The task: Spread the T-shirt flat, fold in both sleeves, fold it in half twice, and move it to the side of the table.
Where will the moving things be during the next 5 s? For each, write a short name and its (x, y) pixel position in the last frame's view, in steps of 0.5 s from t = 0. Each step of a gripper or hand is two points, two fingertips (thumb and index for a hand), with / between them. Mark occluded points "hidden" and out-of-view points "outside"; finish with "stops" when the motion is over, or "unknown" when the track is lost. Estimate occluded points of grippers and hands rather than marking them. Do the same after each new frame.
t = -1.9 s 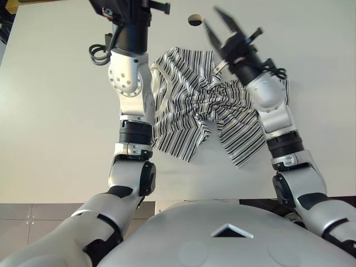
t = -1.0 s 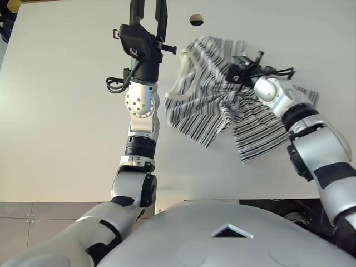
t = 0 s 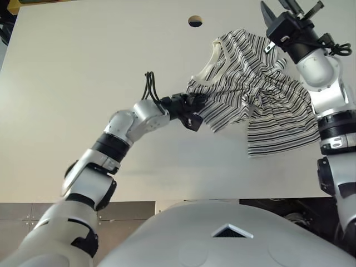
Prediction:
black and white striped T-shirt: (259, 93) (228, 94) (196, 95) (198, 104) (200, 113) (201, 121) (202, 121) (203, 122) stops
left gripper: (207, 99)/(207, 96) (173, 72)/(173, 69) (138, 46)/(139, 42) (133, 63)/(135, 61) (129, 80)/(131, 80) (125, 97)/(127, 100) (132, 92)/(134, 94) (139, 87)/(141, 89) (146, 82)/(147, 84) (170, 78)/(171, 81) (171, 79)/(174, 81)
right gripper: (261, 1)/(273, 0) (245, 54)/(252, 48) (228, 107)/(231, 97) (227, 96)/(231, 85) (227, 85)/(230, 73) (226, 75)/(230, 61) (227, 74)/(232, 61) (228, 74)/(233, 61) (229, 73)/(235, 61) (269, 42)/(258, 53) (251, 67)/(248, 70)

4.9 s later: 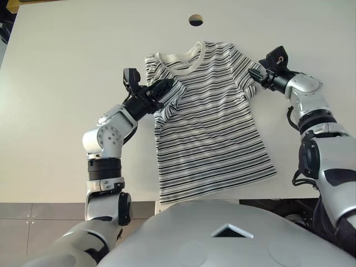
black and white striped T-shirt: (205, 122) (205, 122) (205, 122) (204, 124) (203, 125) (203, 125) (203, 125) (203, 125) (203, 125) (202, 127) (200, 117)
left gripper: (172, 78)/(174, 81) (167, 80)/(172, 83) (167, 87)/(173, 93) (168, 92)/(174, 99) (168, 92)/(174, 99) (147, 128)/(145, 117) (151, 177)/(155, 160) (166, 190)/(171, 175) (172, 190)/(174, 184) (176, 190)/(178, 187) (164, 135)/(166, 136)
right gripper: (251, 68)/(248, 70) (251, 66)/(249, 69) (238, 61)/(237, 64) (216, 67)/(214, 71) (207, 66)/(204, 72) (256, 104)/(258, 99) (274, 151)/(271, 139) (265, 159)/(262, 147) (259, 159)/(257, 154) (255, 166)/(253, 163) (252, 131)/(251, 132)

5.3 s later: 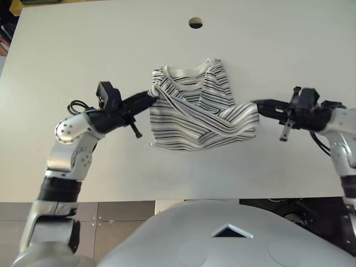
black and white striped T-shirt: (199, 109) (196, 95) (191, 91) (192, 92) (192, 92) (199, 109) (200, 121) (200, 123) stops
left gripper: (155, 93)/(156, 97) (146, 62)/(149, 65) (137, 68)/(140, 71) (140, 35)/(145, 39) (194, 132)/(194, 126) (178, 117)/(178, 113) (167, 103)/(168, 98) (168, 120)/(170, 111) (172, 144)/(175, 132) (176, 158)/(179, 145) (180, 156)/(182, 148)
right gripper: (251, 103)/(251, 107) (242, 58)/(240, 61) (243, 56)/(238, 58) (229, 41)/(223, 48) (215, 83)/(216, 76) (207, 129)/(206, 123) (203, 142)/(201, 134) (219, 142)/(216, 131) (240, 140)/(237, 126) (249, 141)/(246, 126) (241, 144)/(238, 135)
hand on the left: (10, 45)/(8, 53) outside outside (8, 37)/(6, 44) (8, 37)/(7, 43) outside outside outside outside outside outside

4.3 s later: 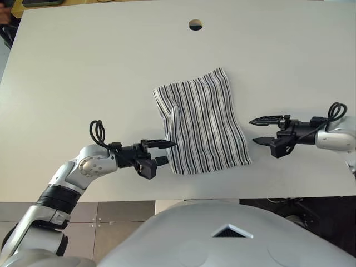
black and white striped T-shirt: (201, 123) (201, 123) (202, 124) (202, 125) (206, 161) (205, 151) (202, 147) (200, 142) (199, 141) (287, 104) (315, 92)
left gripper: (175, 159)/(177, 144) (178, 157)/(181, 147) (182, 155)/(184, 150) (184, 155)/(186, 154) (174, 186)/(172, 179) (165, 169)/(164, 161) (152, 136)/(155, 135) (138, 103)/(147, 110) (106, 25)/(130, 34) (103, 1)/(136, 2) outside
right gripper: (252, 140)/(249, 122) (244, 143)/(241, 132) (237, 146)/(234, 141) (230, 148)/(228, 146) (254, 186)/(245, 180) (251, 166)/(244, 157) (248, 128)/(241, 128) (244, 91)/(237, 99) (204, 118)/(205, 112) (282, 92)/(288, 82) outside
hand on the right: outside outside outside outside outside (354, 201)/(350, 207) outside outside (353, 214)/(348, 218) (351, 213)/(345, 218) outside

